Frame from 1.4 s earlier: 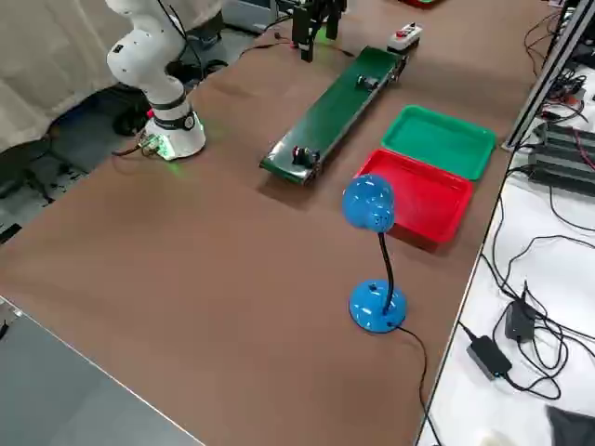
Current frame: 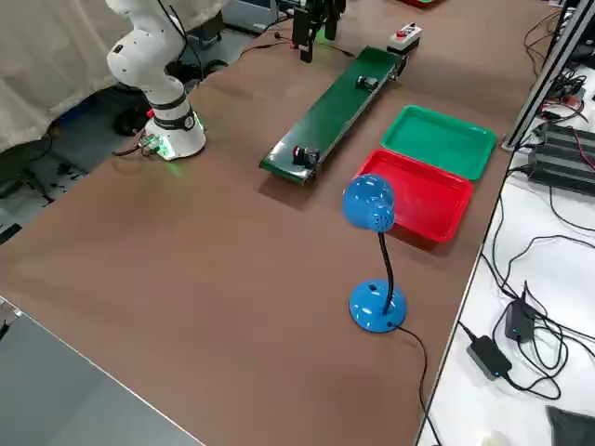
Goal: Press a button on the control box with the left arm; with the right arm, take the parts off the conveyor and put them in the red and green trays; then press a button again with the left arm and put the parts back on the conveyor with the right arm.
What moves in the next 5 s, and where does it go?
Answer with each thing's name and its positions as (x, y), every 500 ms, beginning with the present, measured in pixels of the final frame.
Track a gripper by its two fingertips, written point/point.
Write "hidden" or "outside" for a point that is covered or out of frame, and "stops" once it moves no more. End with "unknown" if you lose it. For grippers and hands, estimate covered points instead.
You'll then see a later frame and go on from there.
robot's left gripper: outside outside (414, 7)/(414, 7) (410, 21)/(410, 21) (407, 26)/(407, 26) (404, 29)/(404, 29) (404, 29)/(404, 29) (407, 25)/(408, 25) outside outside outside
robot's right gripper: (310, 60)/(331, 40) (313, 73)/(333, 53) (332, 94)/(347, 75) (346, 115)/(356, 96) (346, 116)/(356, 97) (344, 119)/(354, 100) (343, 119)/(354, 100) (342, 121)/(352, 103) (342, 132)/(351, 113) (333, 144)/(341, 125) (319, 160)/(327, 141)

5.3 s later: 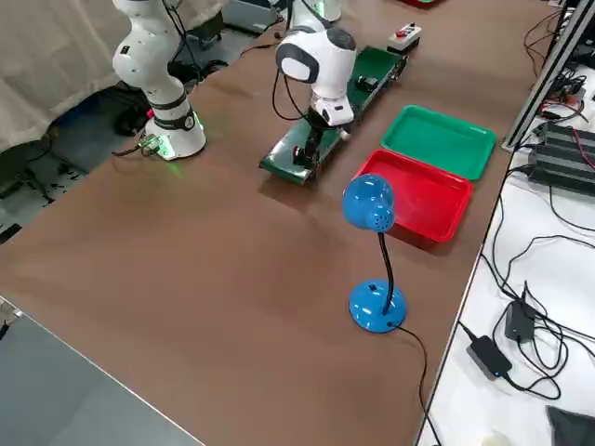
red-capped push-button part: (305, 157) (305, 157) (305, 157) (312, 155) (349, 147) hidden hidden hidden hidden hidden hidden
robot's right gripper: (310, 160)/(318, 141) (305, 165)/(313, 146) (306, 163)/(311, 151) (309, 161)/(312, 154) (348, 142)/(351, 135) (380, 182)/(383, 175) (378, 202)/(381, 195) (379, 203)/(381, 196) (383, 200)/(385, 193) (384, 204)/(390, 185) (386, 160)/(393, 139)

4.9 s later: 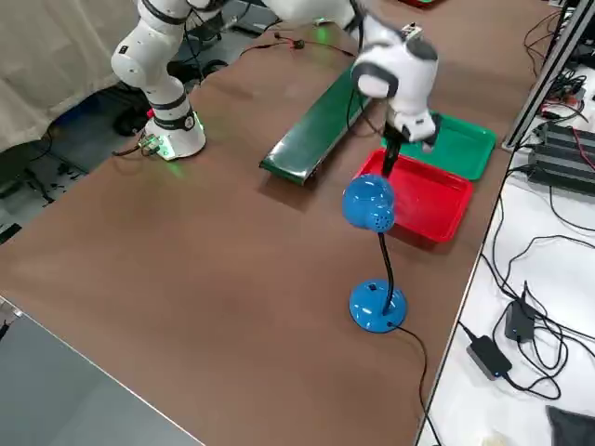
green-capped push-button part: hidden hidden hidden (367, 83) (367, 83) (367, 83) (367, 83) (377, 86) (386, 90) (397, 96) (408, 114)
robot's right gripper: (386, 174)/(392, 154) (380, 105)/(394, 88) (379, 68)/(397, 55) (375, 79)/(392, 66) (365, 85)/(379, 73) (363, 86)/(375, 74) (363, 89)/(374, 79) (366, 88)/(371, 83) (371, 88)/(377, 83) (396, 108)/(402, 102) (417, 130)/(422, 123)

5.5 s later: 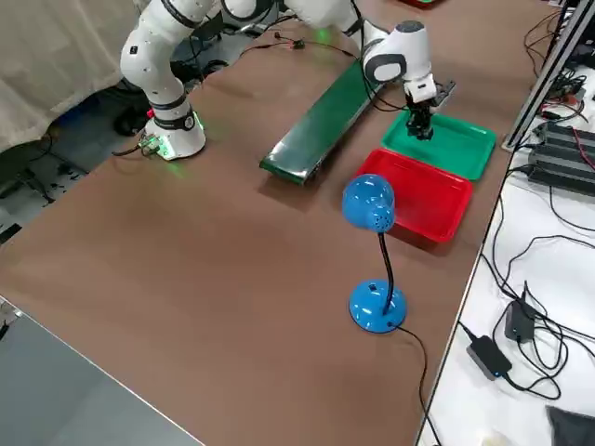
green-capped push-button part: (420, 131) (417, 138) (415, 145) stops
robot's right gripper: (421, 137)/(426, 130) (416, 146)/(421, 139) (414, 150)/(423, 136) (418, 146)/(429, 130) (418, 127)/(428, 110) (410, 103)/(423, 86) (388, 76)/(404, 59) (355, 53)/(377, 34) (338, 44)/(363, 25) stops

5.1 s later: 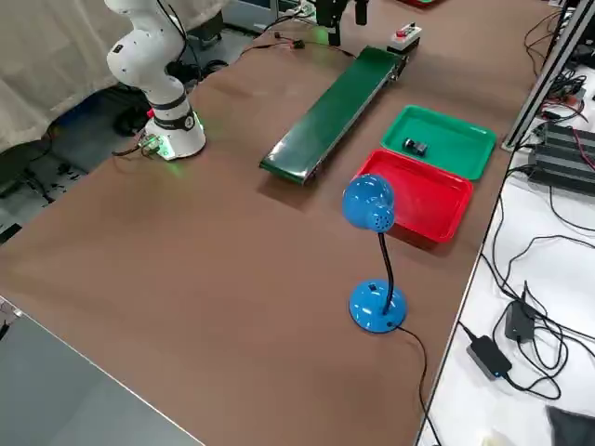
robot's left gripper: outside outside (413, 15)/(413, 15) (409, 24)/(409, 24) (408, 27)/(408, 27) (412, 22)/(412, 22) outside outside outside outside outside
robot's right gripper: (338, 45)/(361, 26) (338, 44)/(361, 25) (338, 44)/(361, 25) (338, 44)/(361, 25) (338, 44)/(361, 25) (338, 44)/(361, 25) (338, 44)/(361, 25) (345, 53)/(365, 34) (374, 96)/(390, 77) (387, 130)/(400, 111) (389, 174)/(401, 155)

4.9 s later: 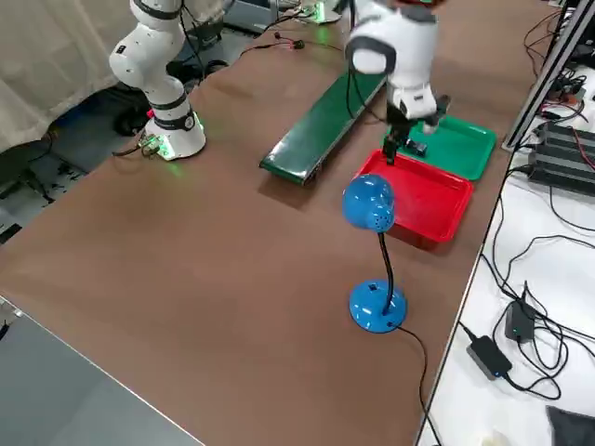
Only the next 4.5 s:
red-capped push-button part: hidden hidden hidden hidden hidden hidden (367, 124) (347, 131) (326, 138) (310, 143)
robot's right gripper: (390, 164)/(402, 145) (389, 191)/(398, 172) (386, 202)/(394, 183) (386, 203)/(392, 188) (387, 200)/(390, 193) (382, 182)/(385, 175) (373, 133)/(377, 126) (336, 133)/(341, 126) (320, 147)/(325, 140) (314, 152)/(319, 146)

